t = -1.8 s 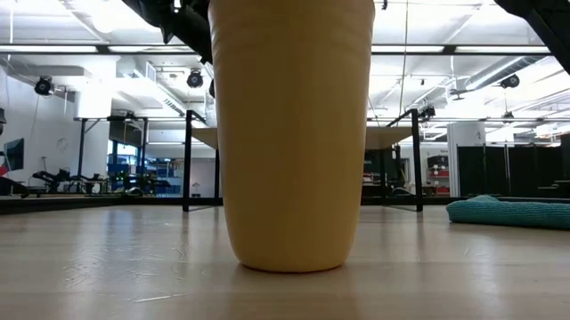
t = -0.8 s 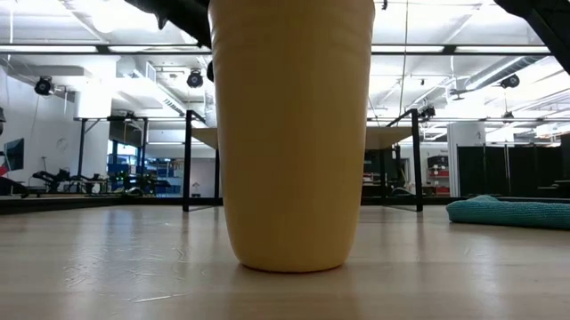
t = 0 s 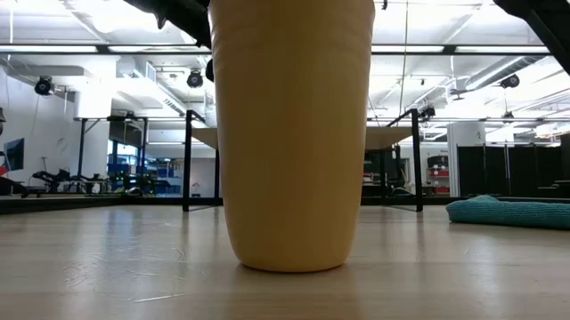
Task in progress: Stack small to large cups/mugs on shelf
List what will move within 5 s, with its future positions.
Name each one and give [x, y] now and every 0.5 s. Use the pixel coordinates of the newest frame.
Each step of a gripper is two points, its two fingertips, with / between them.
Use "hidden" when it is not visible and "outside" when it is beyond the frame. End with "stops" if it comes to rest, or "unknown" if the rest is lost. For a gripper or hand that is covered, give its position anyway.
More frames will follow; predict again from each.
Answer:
tall yellow cup: [291, 130] [291, 130] [291, 130] [291, 130] [291, 130] [291, 130] [291, 130] [298, 128] [328, 106] [349, 41] [359, 56]
left gripper: [281, 84]/[290, 71] [276, 74]/[285, 61] [262, 37]/[269, 24] outside outside outside outside outside outside outside outside

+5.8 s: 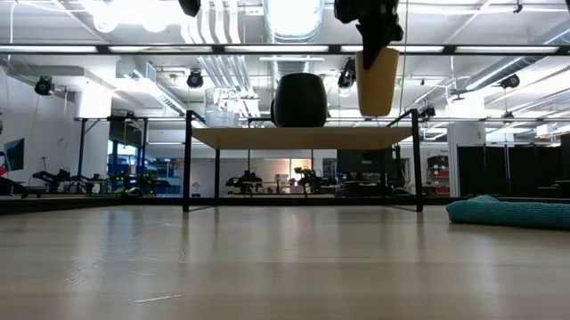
tall yellow cup: [377, 82] [371, 95] stops
right gripper: [366, 70]/[369, 68] [363, 85]/[365, 82] [361, 89]/[364, 86] [359, 80]/[363, 80] [357, 69]/[362, 72] [352, 27]/[357, 32] outside outside [380, 4]/[383, 9] [395, 7]/[398, 10] [424, 4]/[429, 4]

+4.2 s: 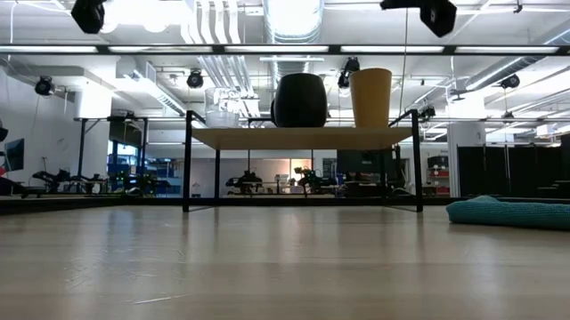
left gripper: outside [150, 8]/[145, 0] [147, 1]/[142, 0] [147, 2]/[142, 0] [147, 2]/[142, 0] [147, 7]/[143, 3] [149, 32]/[146, 18] [149, 47]/[146, 35] [154, 73]/[152, 61] [157, 83]/[155, 72] [158, 86]/[156, 76]
right gripper: [380, 4]/[383, 9] [404, 8]/[409, 11] [437, 2]/[441, 0] [452, 15]/[457, 10] [455, 48]/[462, 34] [456, 68]/[462, 54] [453, 79]/[458, 65] stops

